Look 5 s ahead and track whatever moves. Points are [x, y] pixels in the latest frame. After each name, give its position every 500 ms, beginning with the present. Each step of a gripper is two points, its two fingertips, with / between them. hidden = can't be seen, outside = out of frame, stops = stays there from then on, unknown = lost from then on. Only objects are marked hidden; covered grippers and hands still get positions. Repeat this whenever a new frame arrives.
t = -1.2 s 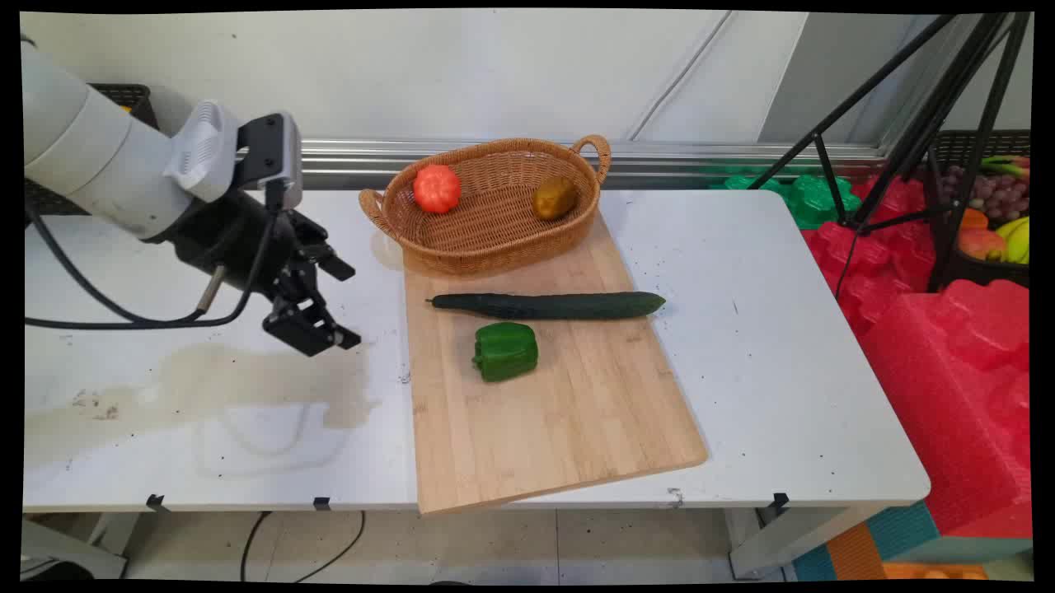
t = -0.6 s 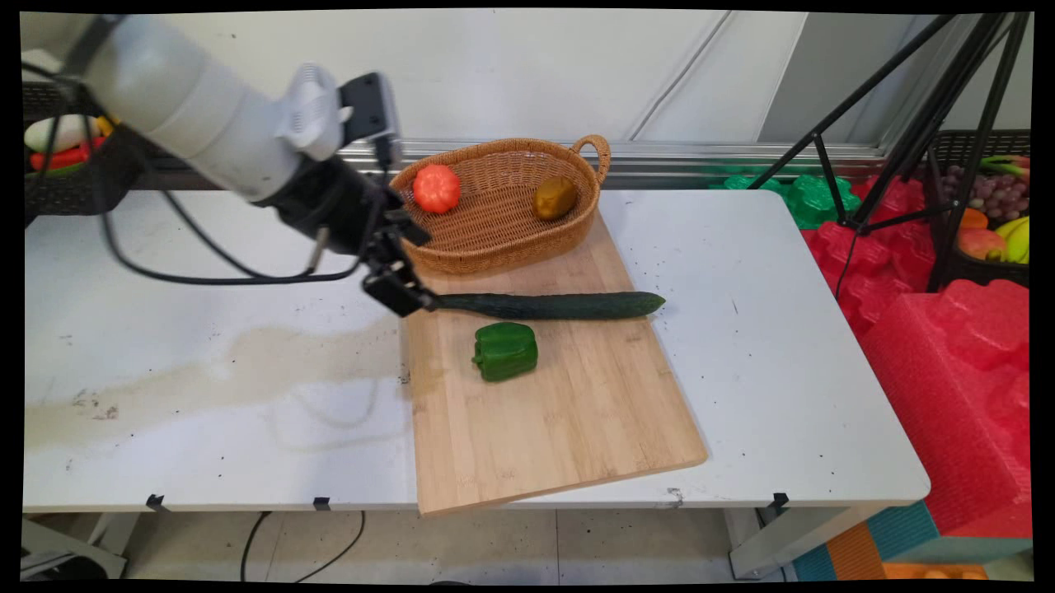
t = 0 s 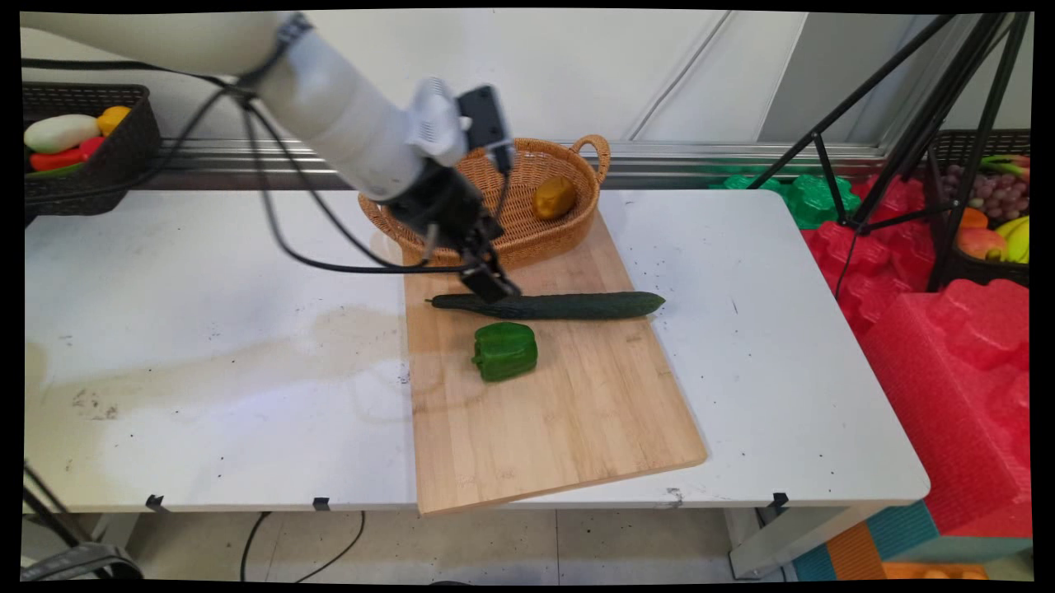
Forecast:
dark green cucumber: [549, 306] [549, 306] [549, 306] [549, 305] [549, 303] [509, 265] [469, 226] [448, 185] [443, 158] [445, 165] [447, 175]
robot gripper: [516, 296]/[499, 232] [553, 307]/[538, 248] [574, 323]/[560, 269] [574, 319]/[565, 280] [574, 315]/[570, 292] [534, 276]/[531, 252] [494, 236]/[492, 213] [473, 194]/[474, 172] [467, 168]/[472, 148] [468, 178]/[475, 159] [470, 188]/[478, 170]

